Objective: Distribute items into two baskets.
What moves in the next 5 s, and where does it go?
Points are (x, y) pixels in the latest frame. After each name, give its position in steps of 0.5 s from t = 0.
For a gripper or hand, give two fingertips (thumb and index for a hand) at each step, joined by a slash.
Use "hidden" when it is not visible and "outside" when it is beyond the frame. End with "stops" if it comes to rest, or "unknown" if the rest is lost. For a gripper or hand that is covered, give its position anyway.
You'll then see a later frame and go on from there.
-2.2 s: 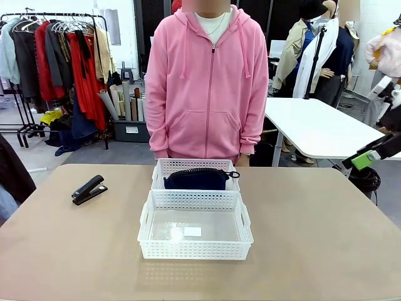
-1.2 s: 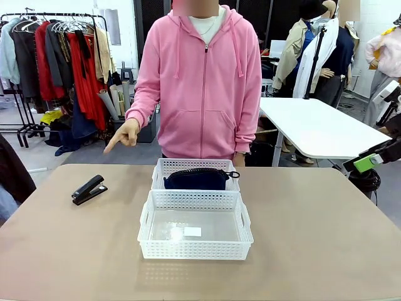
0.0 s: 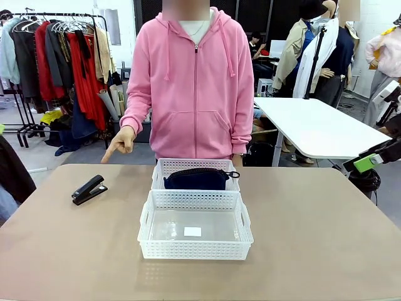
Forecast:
hand on the left: (128, 151)/(102, 162) (132, 150)/(106, 161) (135, 150)/(108, 160) (136, 150)/(108, 160) (136, 150)/(110, 160) (138, 150)/(112, 159) (138, 149)/(112, 159) (148, 149)/(135, 157) (159, 153)/(158, 160) (163, 169)/(159, 176) (164, 171)/(160, 178)
hand on the right: (230, 171)/(233, 179) (232, 172)/(236, 180) (236, 173)/(239, 181) (237, 174)/(240, 182) (237, 174)/(240, 182) (238, 173)/(241, 181) (238, 173)/(241, 181) (237, 173)/(241, 181) (237, 173)/(240, 180) (235, 172)/(238, 179) (234, 170)/(237, 178)
robot's left gripper: (3, 132)/outside (37, 123)/(24, 126) (68, 129)/(52, 125) (80, 143)/(67, 134) (87, 150)/(77, 140) (93, 163)/(83, 153) (97, 173)/(87, 164) (95, 180)/(85, 171) (98, 191)/(88, 181) (98, 196)/(87, 186) (98, 196)/(90, 189)

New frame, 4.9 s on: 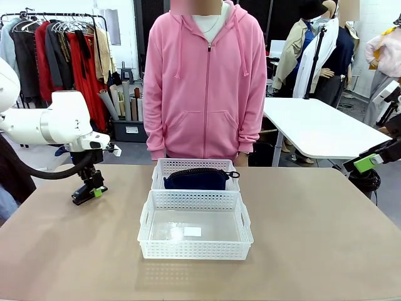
black stapler: (90, 190) (90, 190) (90, 191) (85, 183) (73, 164) (59, 147) stops
hand on the left: (164, 171)/(160, 177) (164, 171)/(160, 178) (164, 171)/(160, 178) (164, 172)/(161, 179) (165, 172)/(161, 179) (165, 172)/(162, 179) (165, 172)/(162, 179) (182, 149)/(179, 152) (206, 139)/(202, 150) (204, 160)/(195, 179) (202, 165)/(192, 186)
robot's left gripper: (98, 196)/(89, 188) (96, 196)/(91, 192) (96, 196)/(92, 192) (95, 193)/(91, 189) (78, 167)/(74, 162) (66, 154)/(65, 147) stops

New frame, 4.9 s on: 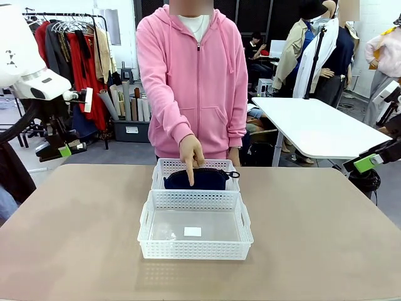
black stapler: (60, 146) (64, 153) (78, 163) (99, 175) (124, 192) (152, 195) (180, 197) (195, 200) (199, 210) (199, 220) (198, 225)
hand on the left: (202, 164)/(192, 186) (201, 166)/(192, 187) (203, 167)/(193, 187) (206, 168)/(196, 188) (208, 168)/(197, 187) (208, 167)/(198, 186) (207, 165)/(198, 185) (205, 165)/(195, 184) (197, 157)/(191, 174) (174, 150)/(170, 157) (174, 156)/(171, 164)
hand on the right: (228, 166)/(232, 174) (229, 167)/(233, 174) (232, 168)/(235, 176) (235, 171)/(239, 178) (237, 172)/(240, 179) (237, 172)/(240, 179) (236, 171)/(239, 179) (234, 171)/(237, 178) (234, 171)/(237, 179) (235, 172)/(238, 179) (238, 172)/(241, 180)
robot's left gripper: (67, 154)/(68, 148) (69, 159)/(70, 152) (83, 172)/(86, 164) (105, 186)/(108, 176) (129, 203)/(132, 193) (158, 204)/(159, 195) (186, 207)/(187, 198) (201, 208)/(201, 200) (204, 219)/(204, 210) (204, 228)/(205, 220) (204, 232)/(205, 223)

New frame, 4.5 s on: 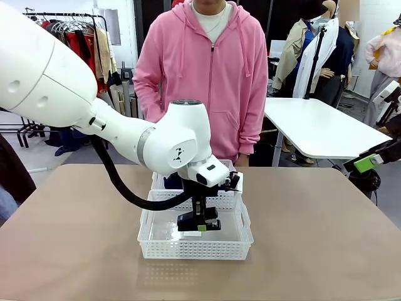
black stapler: (199, 220) (198, 225) (198, 229) (197, 233) stops
hand on the left: (174, 150)/(170, 157) (174, 156)/(171, 164) (174, 163)/(171, 170) (174, 169)/(170, 176) (170, 172)/(166, 179) (167, 172)/(163, 179) stops
robot's left gripper: (204, 228)/(205, 220) (204, 232)/(205, 223) (200, 234)/(201, 216) (192, 218)/(193, 197) (193, 220)/(194, 199) (193, 220)/(194, 199) (193, 219)/(194, 198) (167, 185)/(163, 168) (109, 167)/(102, 158) (47, 155)/(40, 157) (51, 133)/(47, 138)

